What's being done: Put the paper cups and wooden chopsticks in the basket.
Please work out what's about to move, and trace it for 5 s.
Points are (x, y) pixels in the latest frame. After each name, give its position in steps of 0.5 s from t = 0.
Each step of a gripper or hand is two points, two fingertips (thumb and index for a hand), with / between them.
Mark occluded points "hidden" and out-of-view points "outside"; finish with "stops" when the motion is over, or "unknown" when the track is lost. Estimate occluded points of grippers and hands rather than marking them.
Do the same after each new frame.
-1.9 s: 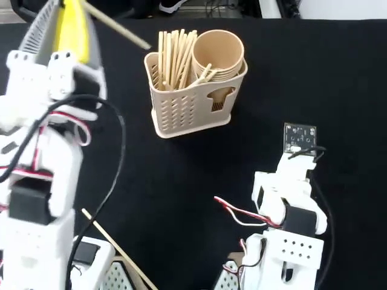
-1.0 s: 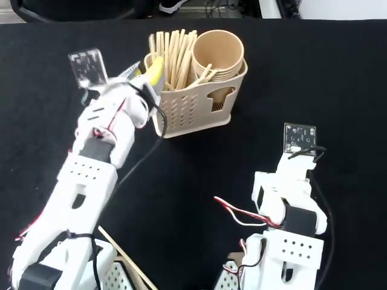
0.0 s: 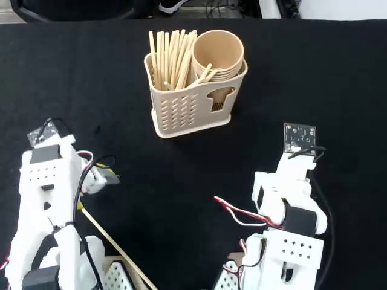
left gripper: (119, 178)/(81, 207) (106, 190)/(79, 212) (94, 201)/(77, 216) (89, 195)/(74, 208) (102, 207)/(74, 212) (111, 227)/(76, 224) (98, 232)/(74, 228) (87, 227)/(69, 224) (90, 227)/(74, 220) (91, 228)/(75, 219) (88, 230)/(80, 224)

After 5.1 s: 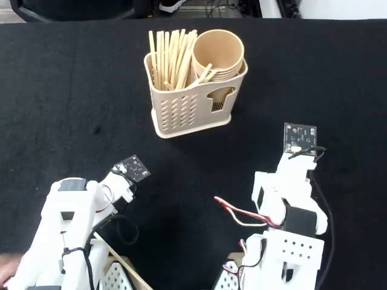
wooden chopstick: (119, 259) (116, 252) (59, 247) (48, 213) (39, 186) stops
left gripper: (88, 230)/(80, 224) (88, 230)/(80, 224) (88, 230)/(80, 224) (88, 230)/(80, 224) (88, 230)/(80, 224) (88, 230)/(80, 224) (88, 230)/(80, 224) (88, 230)/(80, 224) (89, 229)/(78, 222) (66, 201)/(51, 194) (48, 164)/(29, 159)
right gripper: (291, 179)/(284, 178) (290, 178)/(283, 177) (290, 178)/(283, 177) (290, 178)/(283, 177) (290, 178)/(283, 177) (288, 178)/(281, 177) (278, 176)/(271, 176) (274, 176)/(267, 176) (272, 177)/(265, 176) stops
human hand: (33, 272)/(36, 257) (74, 221)/(71, 209) (12, 246)/(19, 236) outside outside outside outside outside outside outside outside

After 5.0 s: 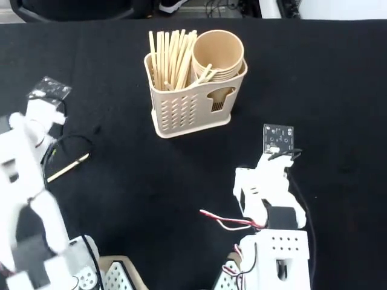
wooden chopstick: (39, 186) (39, 186) (39, 186) (39, 186) (39, 186) (36, 183) (31, 168) (74, 109) (100, 97) (126, 86) (152, 75)
left gripper: (48, 164)/(29, 159) (68, 158)/(50, 156) (78, 155)/(62, 154) (82, 156)/(66, 156) (89, 162)/(73, 158) (85, 155)/(78, 155) (80, 136)/(75, 135) (107, 75)/(102, 73) (123, 61)/(117, 61) (138, 47)/(132, 49) (154, 33)/(146, 36)

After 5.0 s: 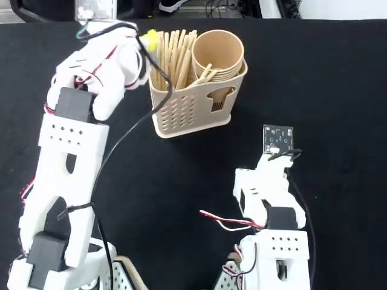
left gripper: (154, 33)/(146, 36) (155, 80)/(97, 64) (95, 130)/(73, 132) (82, 157)/(74, 162) (81, 171)/(74, 174) (78, 182)/(71, 183) (76, 188)/(70, 188) stops
right gripper: (272, 178)/(264, 177) (272, 178)/(264, 177) (271, 177)/(264, 177) (270, 181)/(263, 182) (269, 185)/(262, 185) stops

